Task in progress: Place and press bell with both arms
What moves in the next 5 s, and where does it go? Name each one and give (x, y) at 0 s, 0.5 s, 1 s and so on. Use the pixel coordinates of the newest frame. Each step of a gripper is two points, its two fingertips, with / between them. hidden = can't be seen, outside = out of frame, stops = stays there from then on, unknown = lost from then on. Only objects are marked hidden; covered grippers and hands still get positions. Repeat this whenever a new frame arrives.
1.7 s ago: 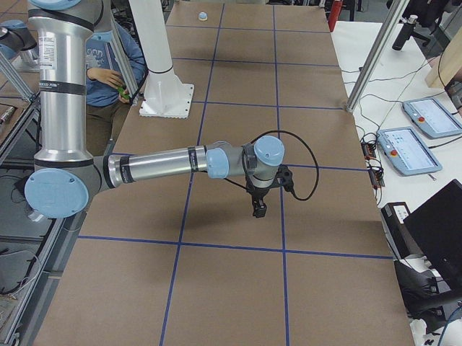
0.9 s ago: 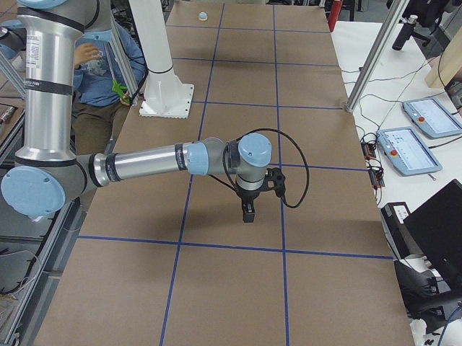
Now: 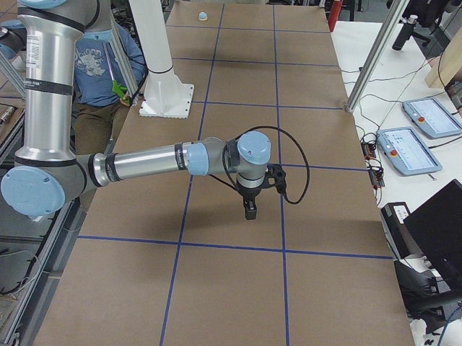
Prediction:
robot's left gripper: outside/(245, 2) (243, 2)/(241, 7) (232, 6)/(232, 11) (212, 7)/(213, 12) (202, 9)/(204, 13) (203, 11)/(206, 15) (206, 15)/(208, 20) (204, 16)/(205, 21) stops
robot's right gripper: (243, 193)/(247, 217) (247, 189)/(251, 212) (247, 188)/(252, 211) (249, 183)/(254, 206) (248, 179)/(253, 202) (247, 176)/(254, 199) (250, 179)/(258, 200) stops

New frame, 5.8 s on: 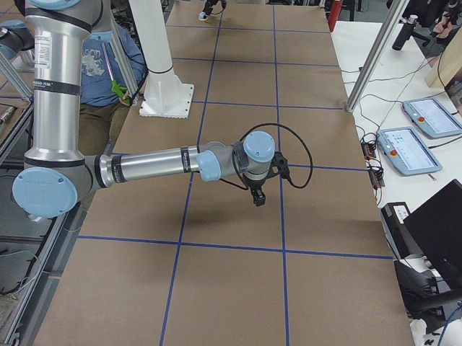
small blue and white bell: (203, 16) (203, 16) (203, 16) (203, 16) (203, 16) (203, 16) (208, 18) (217, 20) (226, 24) (240, 36) (250, 54)
robot's left gripper: (201, 17)/(201, 22) (201, 17)/(202, 23) (201, 17)/(202, 23) (201, 18)/(202, 23) (201, 18)/(201, 23) (201, 19)/(201, 23) (201, 20)/(201, 23) (206, 20)/(207, 23) (221, 25)/(222, 28) (242, 31)/(243, 35) (249, 52)/(250, 57)

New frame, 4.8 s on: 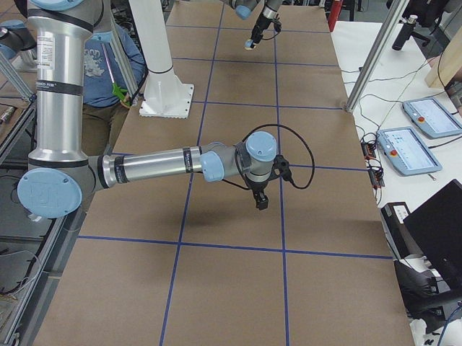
small blue and white bell: (250, 45) (249, 72) (249, 93) (249, 98) (248, 100) stops
robot's left gripper: (247, 43)/(248, 47) (249, 71)/(250, 77) (247, 94)/(248, 100) (247, 97)/(248, 104) (247, 97)/(248, 106) (252, 93)/(253, 102) (261, 75)/(263, 82) (265, 53)/(265, 59) (266, 36)/(264, 40) stops
robot's right gripper: (249, 185)/(258, 206) (251, 184)/(261, 205) (252, 183)/(261, 204) (252, 183)/(261, 203) (251, 183)/(261, 203) (255, 179)/(265, 199) (267, 153)/(274, 171) (266, 115)/(269, 131) (253, 100)/(252, 109) (250, 103)/(250, 103) (251, 99)/(251, 99)

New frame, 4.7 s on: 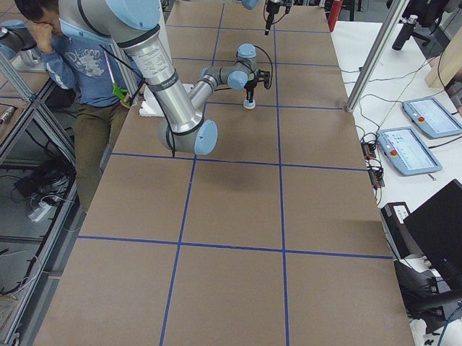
robot's left gripper: (265, 33)/(263, 37) (265, 33)/(263, 38) (265, 33)/(263, 38) (265, 33)/(263, 38) (267, 28)/(265, 33) (267, 12)/(264, 17) (260, 3)/(256, 9) outside/(255, 5) outside/(255, 4) outside/(251, 3) outside/(249, 2)
robot's right gripper: (250, 102)/(250, 102) (251, 100)/(251, 100) (250, 101)/(250, 101) (253, 98)/(253, 98) (261, 118)/(261, 118) (268, 162)/(269, 170) (262, 194)/(267, 217) (259, 200)/(265, 224) (264, 195)/(270, 219) (272, 188)/(280, 212) (277, 186)/(284, 209)

